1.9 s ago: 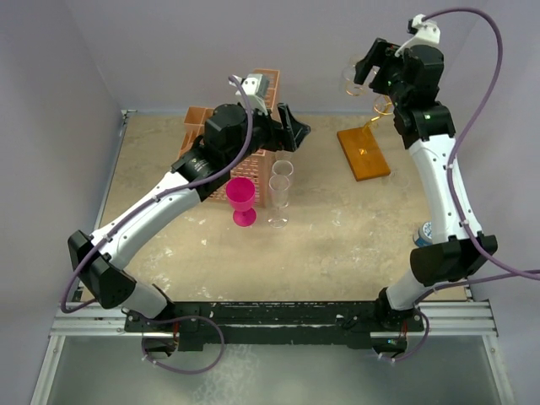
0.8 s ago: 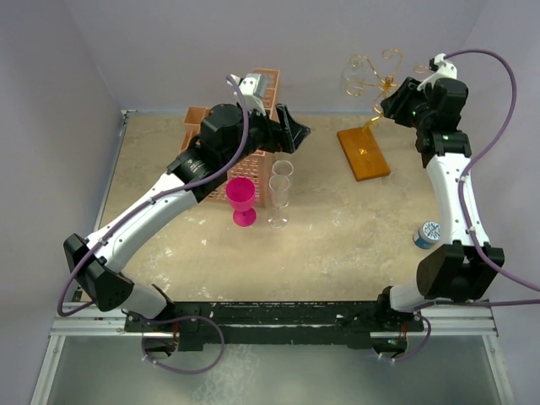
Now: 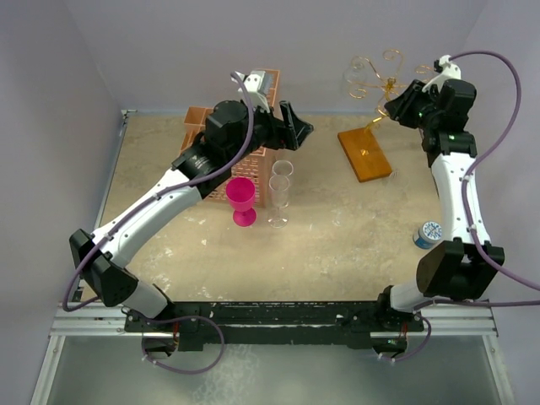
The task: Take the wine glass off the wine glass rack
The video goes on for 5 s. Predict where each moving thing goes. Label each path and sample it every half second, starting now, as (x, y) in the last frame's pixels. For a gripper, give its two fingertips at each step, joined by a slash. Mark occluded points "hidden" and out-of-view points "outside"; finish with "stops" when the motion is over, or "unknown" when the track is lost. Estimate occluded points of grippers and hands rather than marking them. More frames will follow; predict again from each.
clear wine glass: (355, 76) (345, 85) (338, 93) (341, 93) (340, 92) (339, 92) (339, 92) (339, 92) (339, 94) (335, 100) (331, 101)
gold wire rack with wooden base: (377, 123) (373, 126) (370, 128) (370, 128) (370, 128) (370, 128) (370, 128) (370, 128) (369, 129) (367, 137) (361, 141)
robot's left gripper: (285, 122)/(311, 126) (297, 113)/(320, 115) (312, 103)/(332, 96) (325, 94)/(338, 85) (331, 89)/(341, 79) (327, 88)/(335, 79) (330, 86)/(335, 79) (333, 85)/(335, 83) (332, 86)/(334, 84) (329, 93)/(331, 91) (325, 92)/(327, 90)
robot's right gripper: (389, 105)/(397, 107) (391, 113)/(399, 114) (386, 120)/(393, 120) (388, 119)/(394, 120) (387, 119)/(393, 120) (387, 119)/(393, 120) (387, 119)/(393, 120) (386, 120)/(393, 120) (386, 121)/(393, 122) (384, 127)/(389, 128) (382, 124)/(382, 124)

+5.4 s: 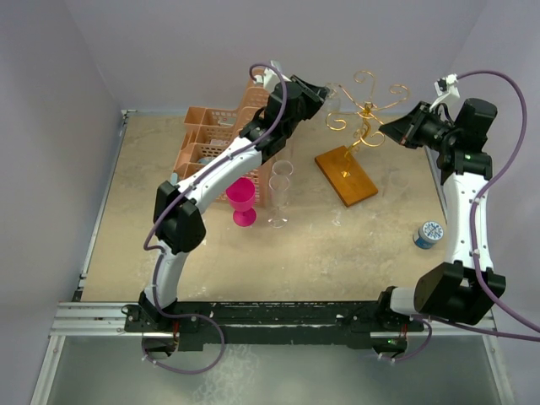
robot's right gripper: (382, 127)/(382, 127) (382, 126)/(382, 126) (383, 126)/(383, 126) (383, 126)/(383, 126) (383, 126)/(383, 126) (383, 125)/(383, 125) (383, 125)/(383, 125) (384, 125)/(384, 125) (384, 125)/(384, 125) (388, 124)/(388, 124) (401, 105)/(403, 105)

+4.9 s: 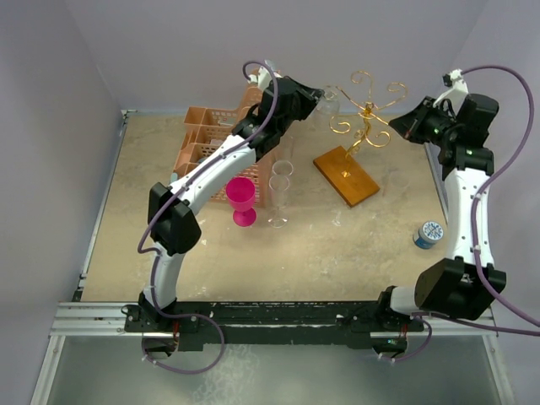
robot's left gripper: (321, 93)/(322, 92) (322, 94)/(323, 93) (315, 93)/(315, 92) (318, 88)/(318, 88) (316, 88)/(317, 87) (316, 89)/(316, 88) (305, 87)/(310, 76) (291, 88)/(298, 78) (299, 90)/(306, 81) (311, 99)/(316, 91) (314, 90)/(318, 83)
robot's right gripper: (392, 121)/(392, 121) (362, 77)/(371, 78) (337, 87)/(347, 91) (332, 88)/(339, 91) (327, 94)/(330, 97) (326, 94)/(326, 94) (325, 95)/(325, 95) (330, 89)/(330, 89) (326, 90)/(327, 90) stops

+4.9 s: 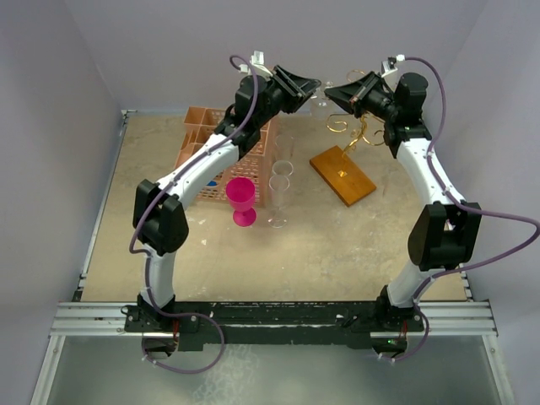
clear wine glass: (321, 100) (321, 100) (320, 103) (318, 106) (317, 105) (317, 103) (321, 102) (329, 103) (324, 97) (310, 87) (297, 77)
robot's left gripper: (314, 88)/(318, 83) (316, 86)/(318, 83) (317, 88)/(317, 87) (313, 89)/(314, 88) (313, 84)/(313, 84) (315, 81)/(315, 80) (318, 79)/(318, 79) (327, 85)/(327, 84) (326, 94)/(327, 94) (308, 92)/(308, 91) (284, 71)/(285, 70)
robot's right gripper: (325, 92)/(325, 92) (325, 92)/(325, 92) (328, 82)/(334, 91) (377, 58)/(407, 62) (411, 97)/(443, 107) (395, 115)/(420, 122) (393, 116)/(416, 122) (392, 116)/(413, 121) (392, 113)/(414, 119) (393, 111)/(417, 117) (398, 87)/(427, 90)

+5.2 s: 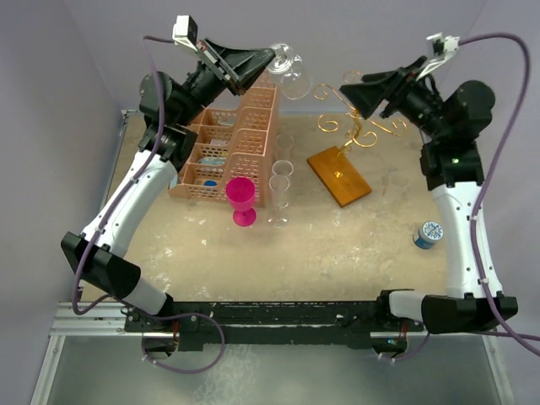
clear wine glass: (291, 73) (287, 64) (290, 71) (292, 75) (308, 87) (323, 109) (316, 169) (325, 212) (310, 227) (304, 230) (304, 230)
robot's left gripper: (272, 51)/(272, 50) (253, 42)/(252, 42) (257, 50)/(256, 50) (257, 55)/(255, 54) (252, 80)/(236, 70) (209, 142)/(220, 129) (140, 150)/(167, 138) (147, 152)/(177, 140) (145, 154)/(176, 142) (140, 157)/(172, 145) (135, 150)/(168, 138)
robot's right gripper: (346, 84)/(365, 76) (320, 106)/(317, 86) (297, 101)/(290, 91) (301, 98)/(300, 96) (305, 104)/(304, 102) (335, 123)/(335, 121) (314, 189)/(315, 188) (328, 213)/(329, 213) (300, 234)/(302, 234) (292, 231)/(303, 228) (282, 171)/(311, 165)

